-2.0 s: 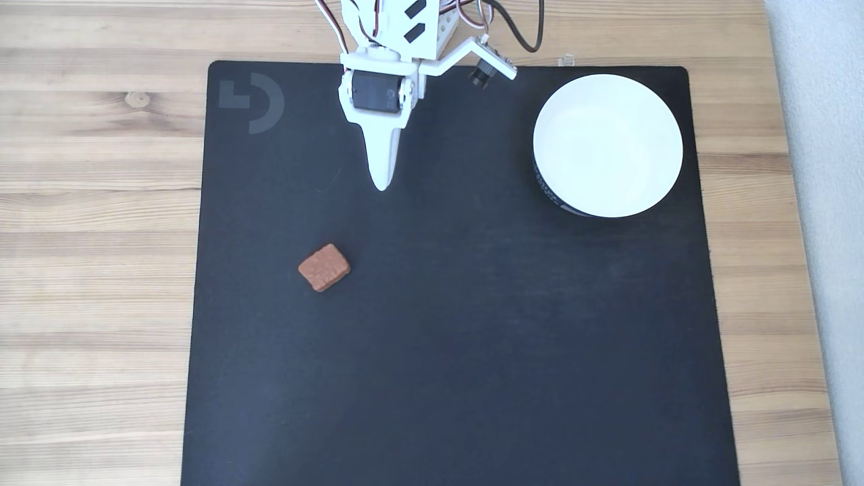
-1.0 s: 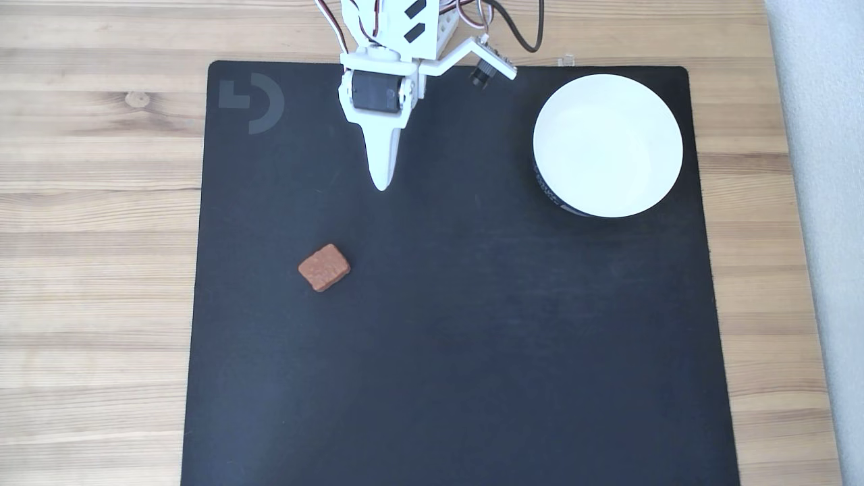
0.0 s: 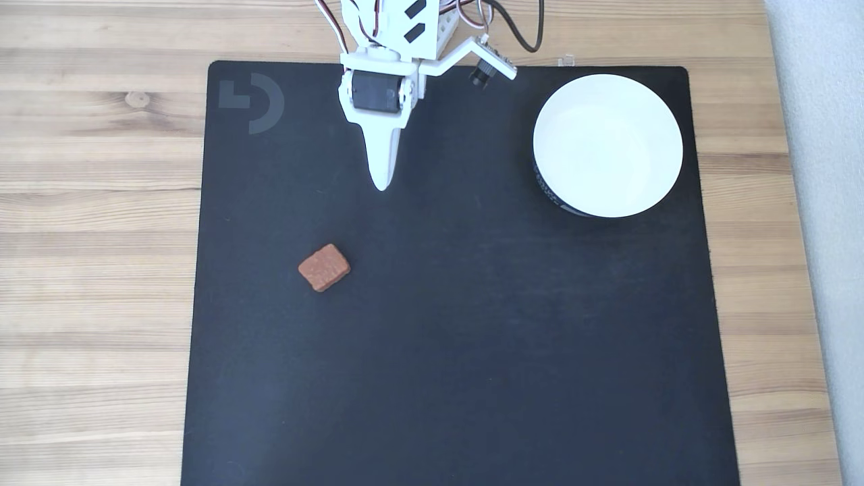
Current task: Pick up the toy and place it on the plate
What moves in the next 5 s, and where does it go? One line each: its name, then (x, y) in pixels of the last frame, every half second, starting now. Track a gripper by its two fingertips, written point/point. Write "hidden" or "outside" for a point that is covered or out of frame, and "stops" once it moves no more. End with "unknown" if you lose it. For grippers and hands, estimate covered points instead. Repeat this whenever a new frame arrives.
gripper: (383, 190)/(383, 190) (383, 190)/(383, 190) (383, 190)/(383, 190) (383, 190)/(383, 190) (383, 190)/(383, 190) (382, 190)/(382, 190) (381, 190)/(381, 190) (367, 181)/(367, 181) (295, 189)/(295, 190) (279, 251)/(279, 252) (315, 271)/(315, 271)

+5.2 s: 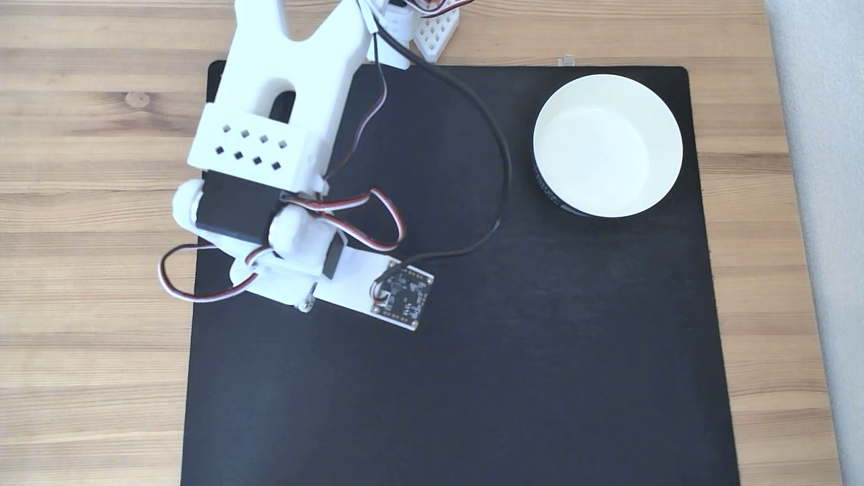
gripper: (319, 268)/(319, 268) (323, 259)/(317, 270) (319, 242)/(294, 287) (322, 237)/(305, 284) (303, 230)/(321, 274) (281, 249)/(310, 288) (295, 249)/(326, 285) (311, 238)/(340, 272) (312, 238)/(341, 271) (323, 246)/(331, 254) (320, 270)/(326, 281)

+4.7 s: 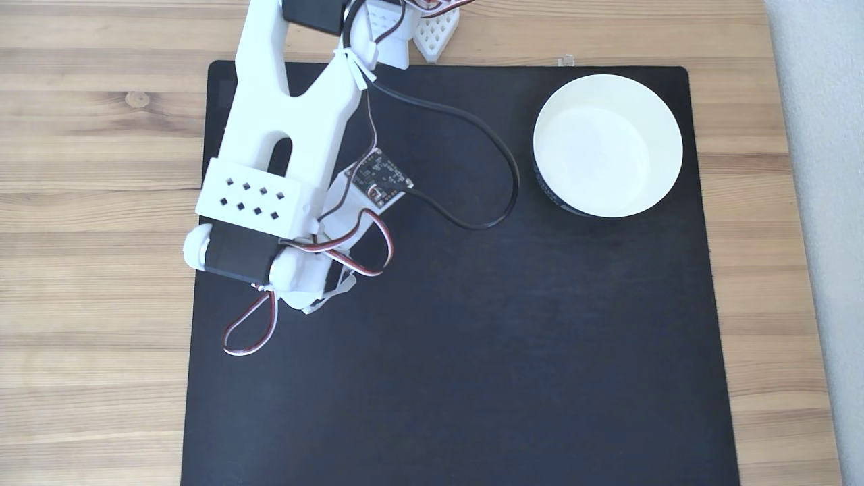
brown toy block: hidden hidden hidden (513, 217) (579, 165) (596, 138) (583, 130) (583, 151) (587, 174) stops
gripper: (323, 246)/(331, 255) (315, 294)/(318, 307) (394, 272)/(393, 285) (526, 217)/(525, 224) (634, 154)/(638, 160) (597, 140)/(598, 145) (601, 120)/(601, 127) (596, 121)/(595, 146) (567, 158)/(566, 159) (411, 209)/(410, 209) (397, 193)/(397, 194)

